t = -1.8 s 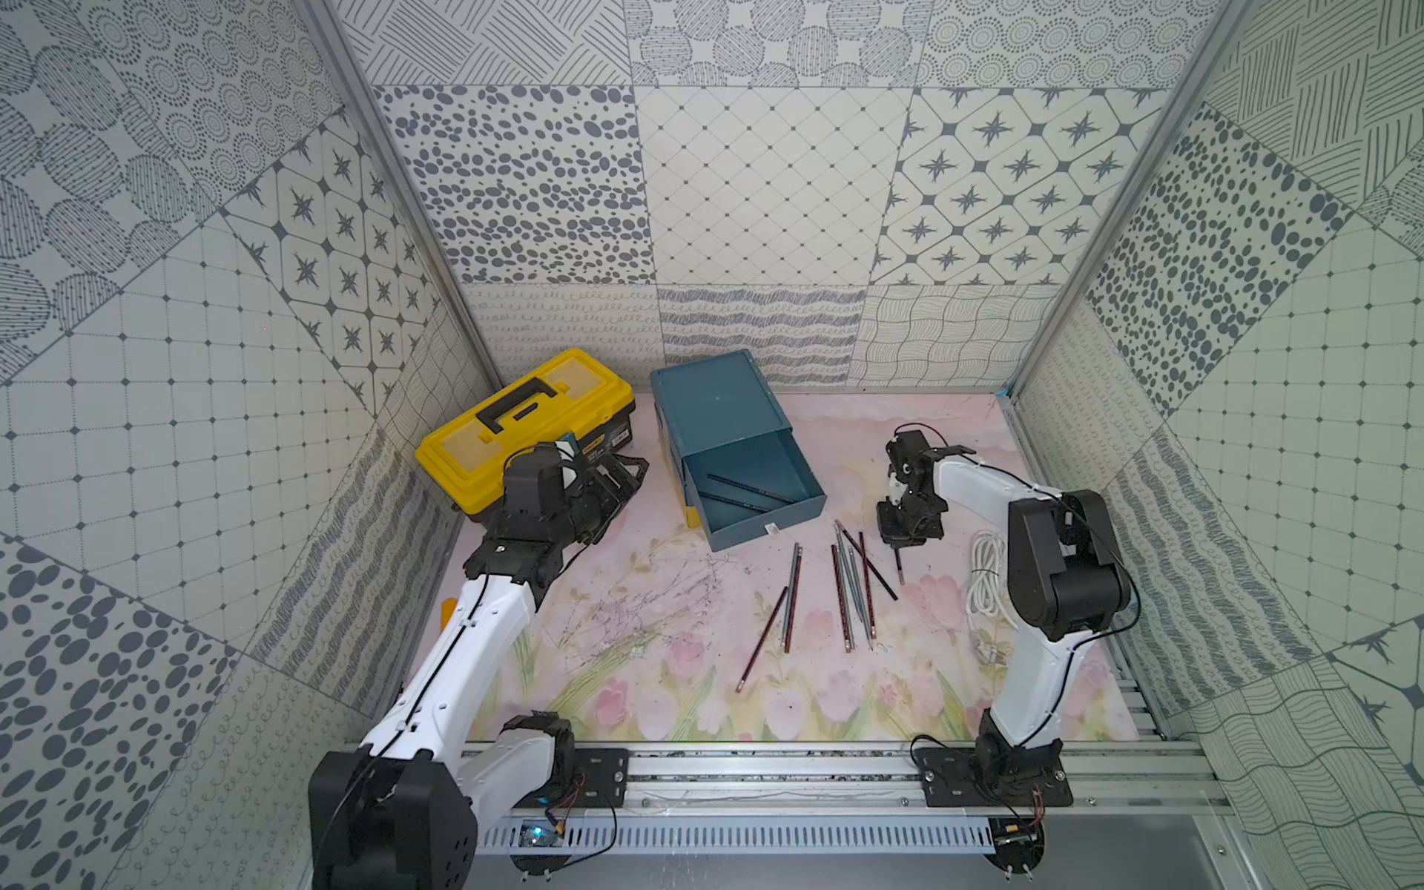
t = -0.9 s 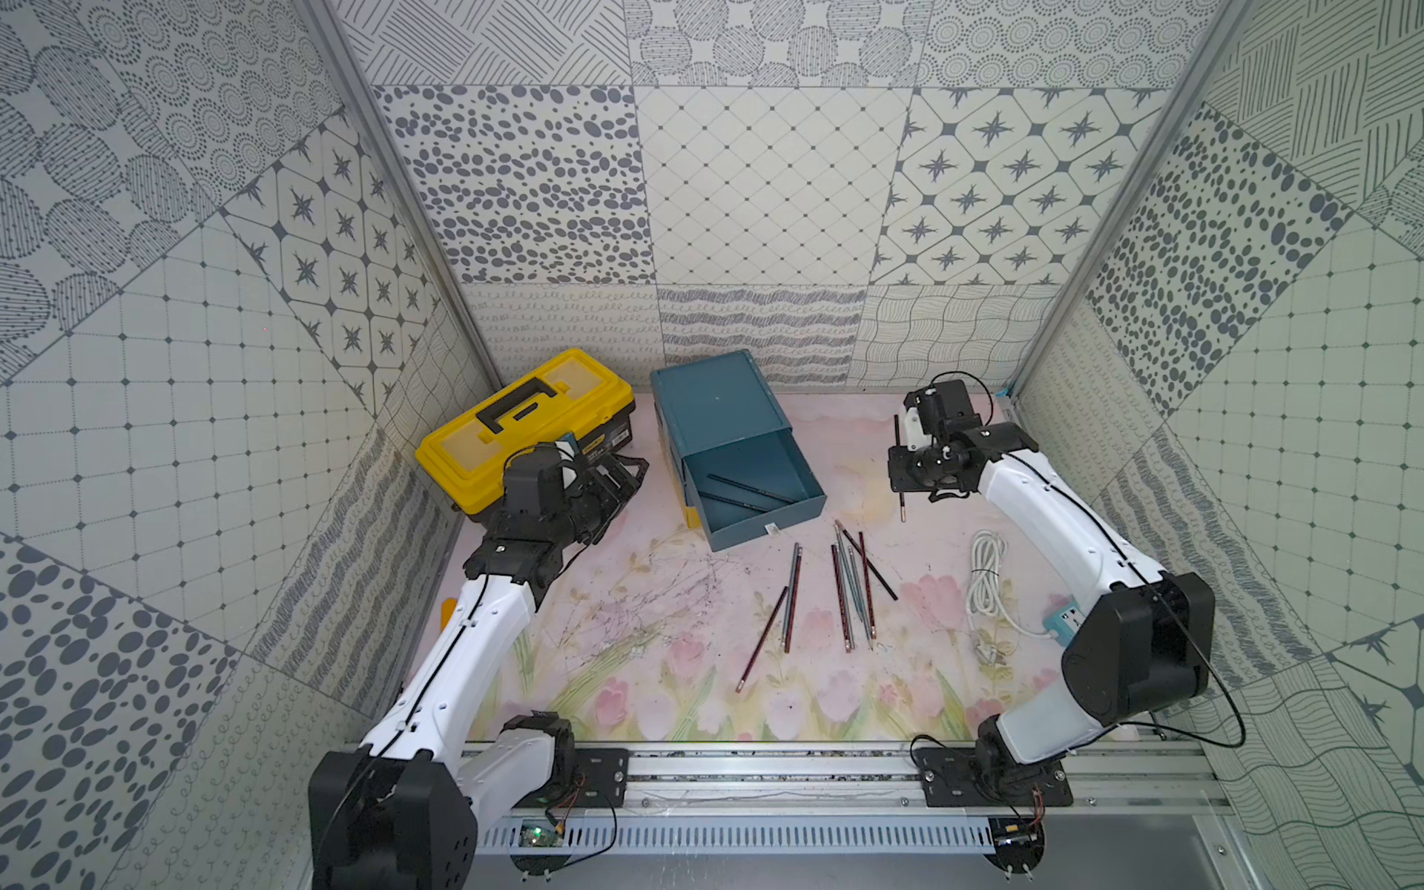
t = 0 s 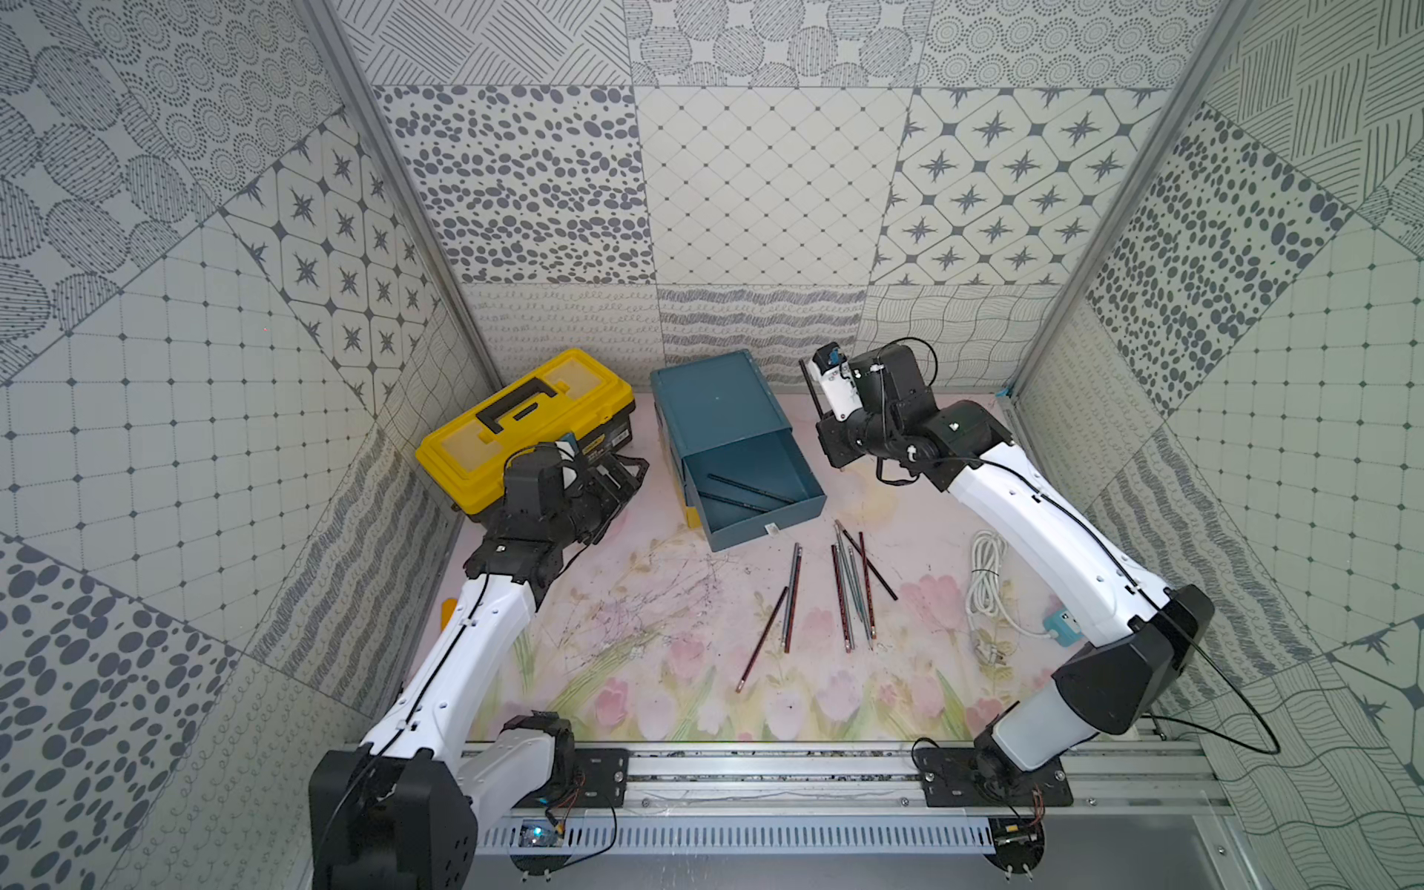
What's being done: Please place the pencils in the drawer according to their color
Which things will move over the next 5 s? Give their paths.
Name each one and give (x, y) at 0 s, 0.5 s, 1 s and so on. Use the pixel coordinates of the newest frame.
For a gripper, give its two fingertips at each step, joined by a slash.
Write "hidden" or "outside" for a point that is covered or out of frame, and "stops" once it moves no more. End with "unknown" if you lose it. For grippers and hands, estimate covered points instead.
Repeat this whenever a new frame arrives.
black pencil: (819, 414) (783, 436) (759, 455) (752, 472) (748, 483) stops
robot's left gripper: (616, 494)/(644, 462) (616, 495)/(644, 461) (616, 495)/(644, 461) (617, 497)/(644, 463) (618, 500)/(651, 471) (641, 531)/(685, 514) (643, 569)/(688, 551) (652, 580)/(696, 562) (669, 572)/(712, 561) stops
robot's right gripper: (821, 426)/(826, 424) (773, 442)/(778, 439) (758, 469)/(761, 465) (753, 486)/(760, 476) (750, 465)/(759, 454) (822, 462)/(836, 456) (889, 544)/(904, 545) (878, 557)/(896, 558) (869, 562)/(889, 564) (858, 557)/(875, 558) (853, 553)/(869, 554)

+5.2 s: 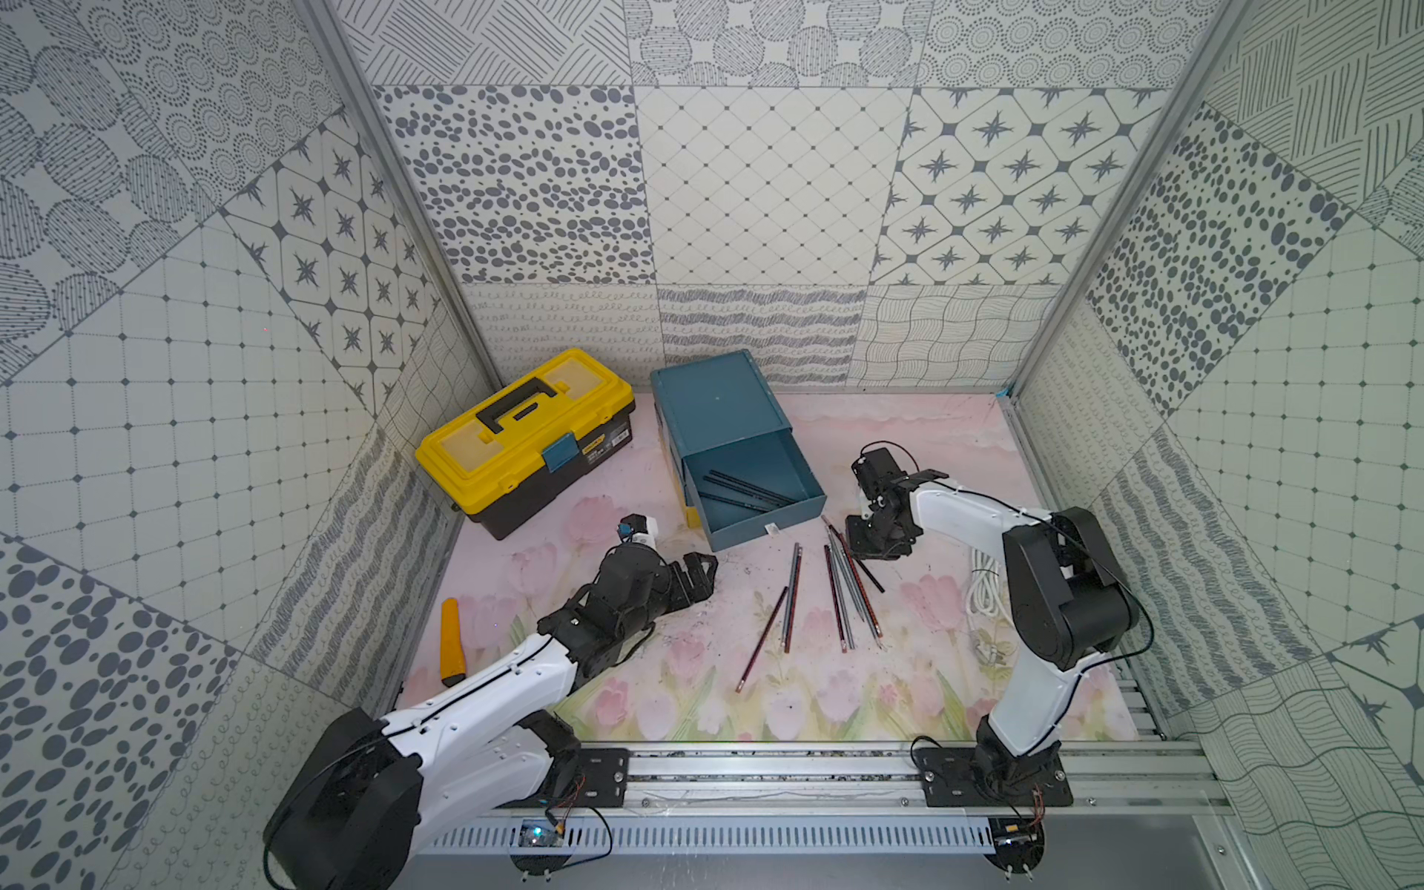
black pencil: (859, 558) (857, 554) (859, 552) (870, 543) (878, 493) (862, 431) (791, 421) (766, 440) (745, 461) (743, 494) (743, 494)
robot's right gripper: (852, 554)/(868, 555) (848, 552)/(862, 552) (858, 551)/(862, 551) (865, 544)/(869, 544) (877, 500)/(881, 500) (858, 432)/(863, 431) (782, 427)/(786, 424) (755, 467)/(758, 463) (751, 477)/(754, 473) (754, 483)/(761, 473) (765, 468)/(777, 454)

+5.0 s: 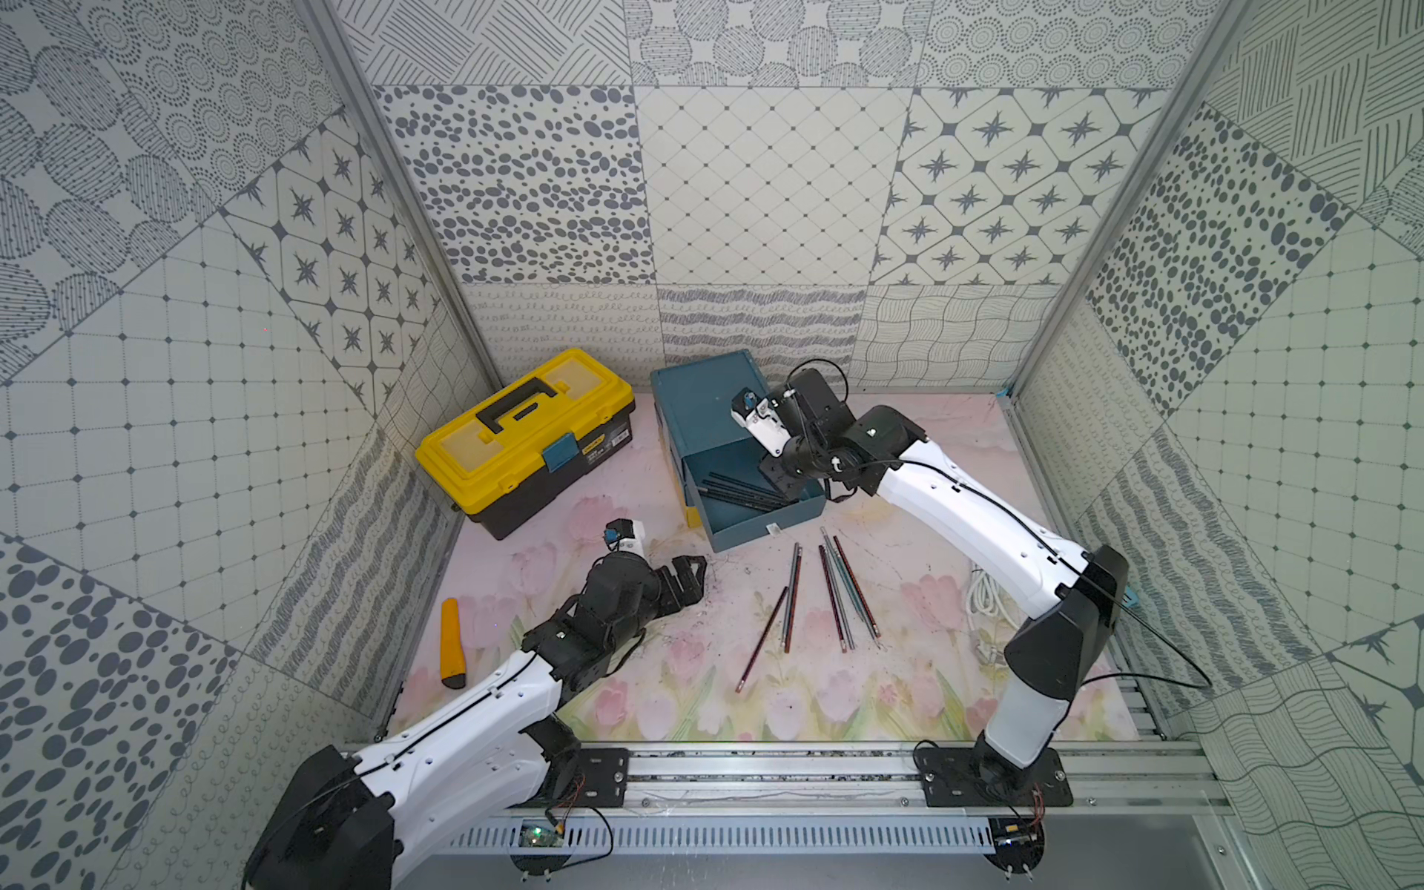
black pencil: (748, 483) (748, 483) (748, 483) (748, 483) (745, 479) (740, 463) (734, 452) hidden hidden hidden hidden
black pencil: (743, 494) (743, 494) (743, 494) (743, 494) (741, 488) (734, 472) (730, 461) hidden hidden hidden hidden
teal drawer: (752, 489) (752, 489) (752, 489) (752, 489) (750, 483) (739, 459) (731, 441) (727, 435) stops
robot's right gripper: (765, 468)/(777, 454) (833, 484)/(892, 475) (827, 542)/(874, 559) (813, 515)/(853, 540) (784, 515)/(823, 536) (763, 489)/(795, 508) (742, 479)/(770, 496) (738, 468)/(765, 489) (730, 457)/(756, 482) (730, 466)/(755, 491) (733, 489)/(748, 506)

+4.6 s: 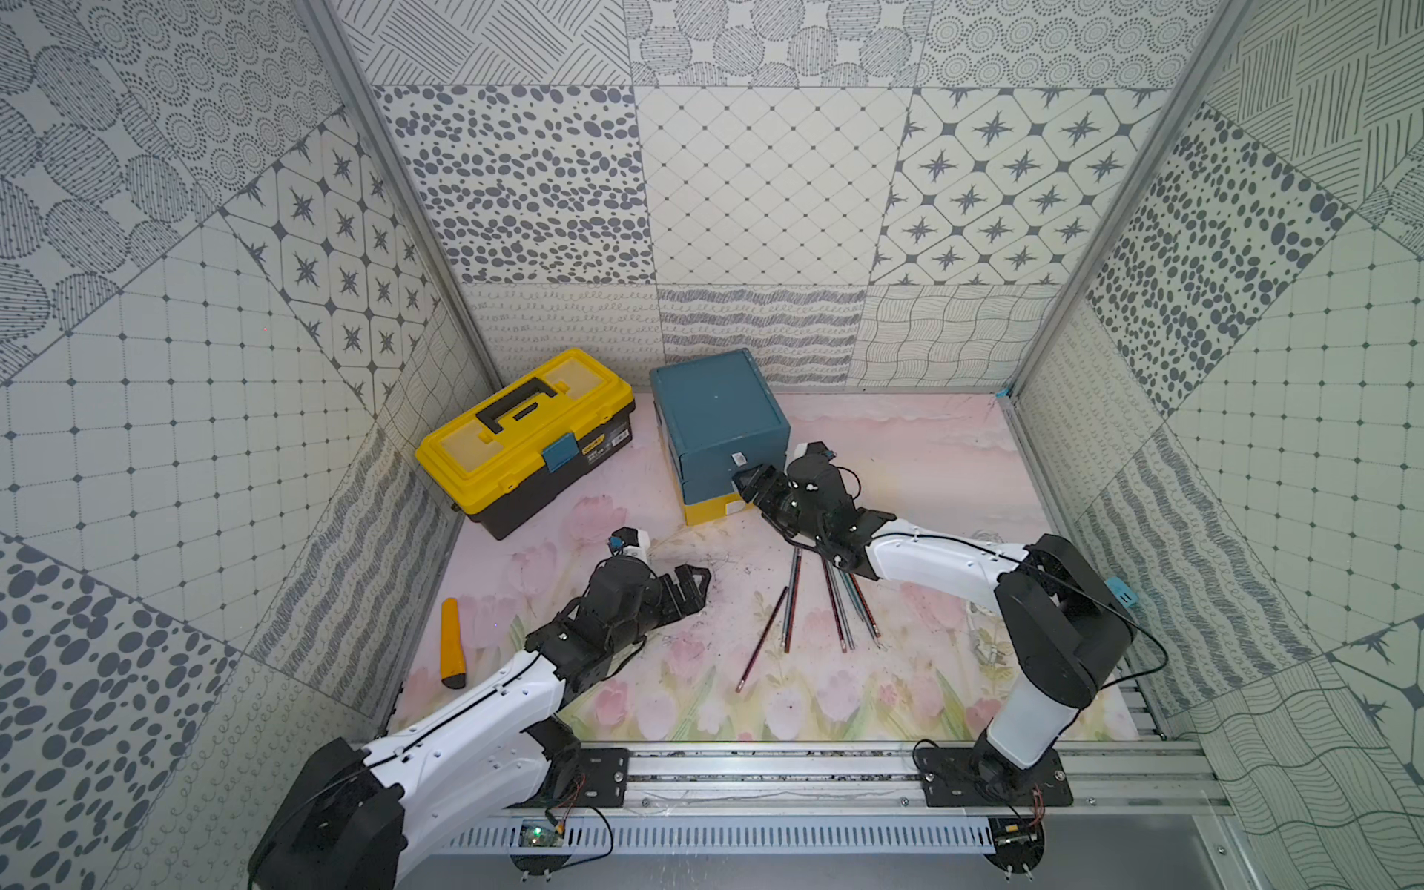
teal drawer: (723, 452) (723, 452) (723, 452) (723, 452) (725, 457) (728, 467) (741, 495) (745, 505) stops
robot's left gripper: (665, 581)/(707, 569) (663, 579)/(705, 566) (661, 579)/(703, 565) (661, 579)/(703, 565) (660, 579)/(702, 565) (660, 578)/(702, 564) (656, 574)/(698, 560) (655, 574)/(696, 559) (652, 573)/(693, 557) (640, 570)/(681, 552) (634, 573)/(676, 552)
robot's right gripper: (735, 477)/(759, 501) (732, 491)/(746, 507) (733, 481)/(745, 494) (732, 481)/(739, 490) (733, 483)/(734, 484) (741, 500)/(742, 502) (756, 532)/(757, 534) (763, 547)/(764, 549) (766, 556)/(778, 565) (828, 557)/(844, 562) (853, 585)/(867, 586)

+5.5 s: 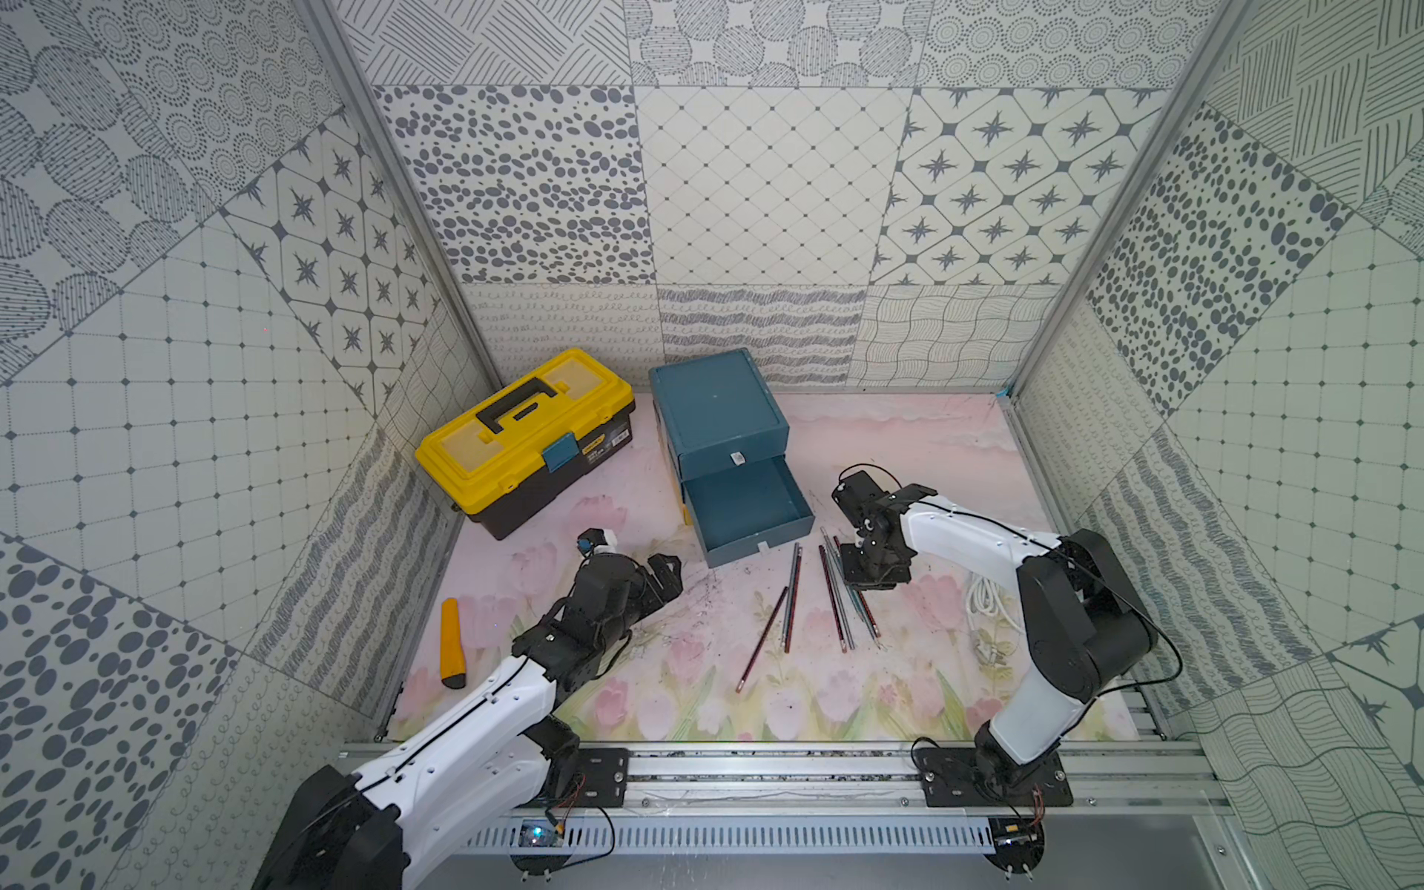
red pencil: (857, 585) (857, 585) (864, 585) (868, 587) (870, 590) (879, 592) (888, 563) (854, 494) (784, 470) (754, 479) (748, 494)
robot's right gripper: (857, 587)/(868, 587) (855, 588)/(865, 588) (861, 587)/(869, 587) (864, 590)/(873, 590) (866, 590)/(872, 590) (875, 591)/(880, 591) (884, 566)/(889, 566) (853, 501)/(858, 499) (775, 477)/(779, 473) (753, 488)/(755, 484) (754, 490)/(755, 485)

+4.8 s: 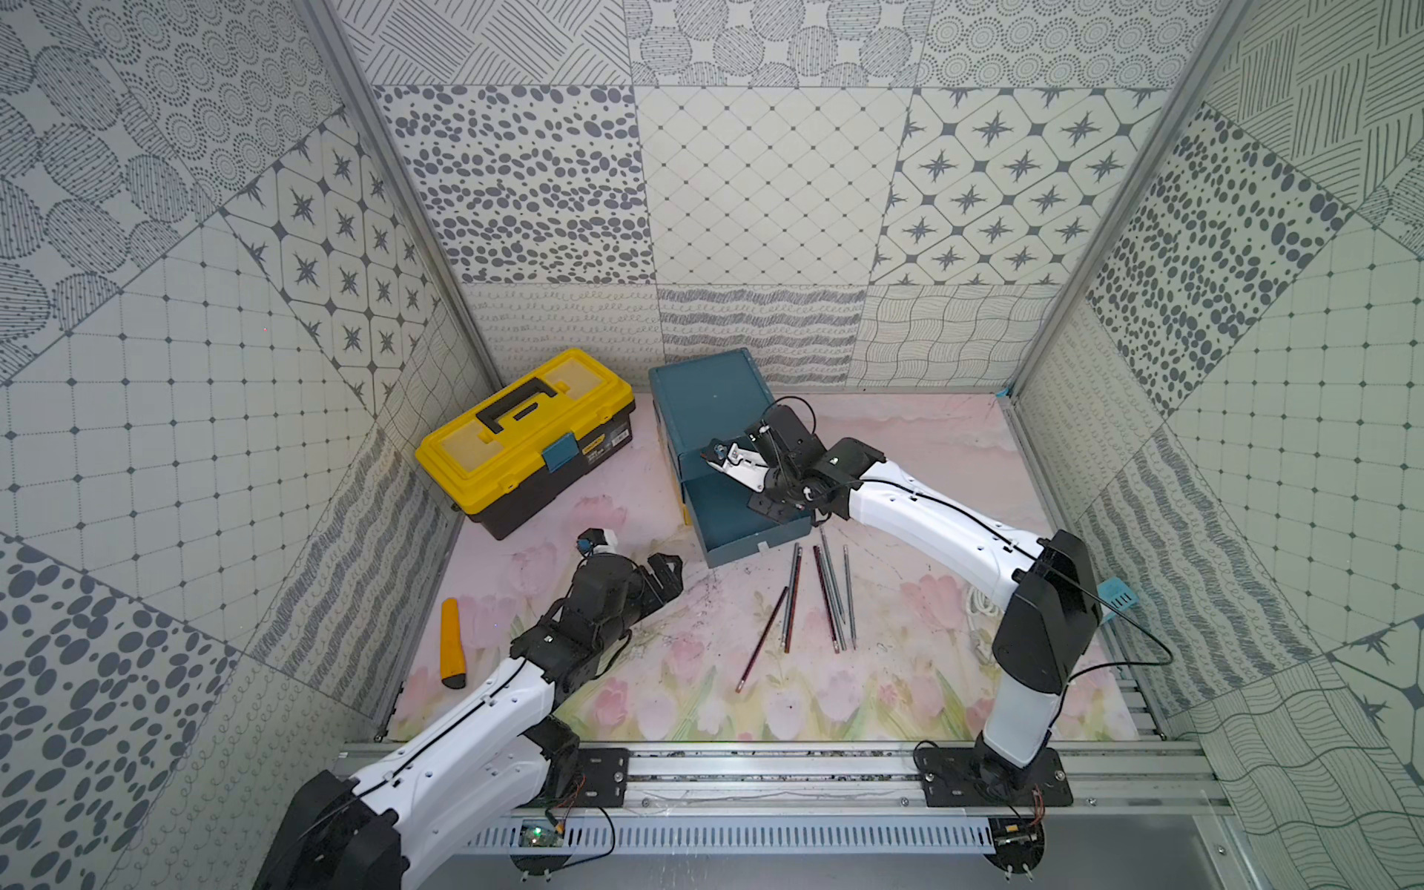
red pencil: (750, 489) (746, 501) (742, 513) stops
red pencil: (825, 599) (825, 599) (825, 599) (825, 599) (825, 599) (825, 599) (825, 599) (825, 599) (825, 599) (828, 586) (834, 554)
robot's right gripper: (755, 489)/(758, 484) (750, 498)/(757, 481) (759, 486)/(773, 471) (834, 540)/(853, 537) (829, 608)/(843, 608) (820, 607)/(831, 608) (821, 608)/(831, 609) (821, 610)/(831, 610) (821, 613)/(826, 613) (820, 614)/(826, 615) (829, 605)/(834, 605)

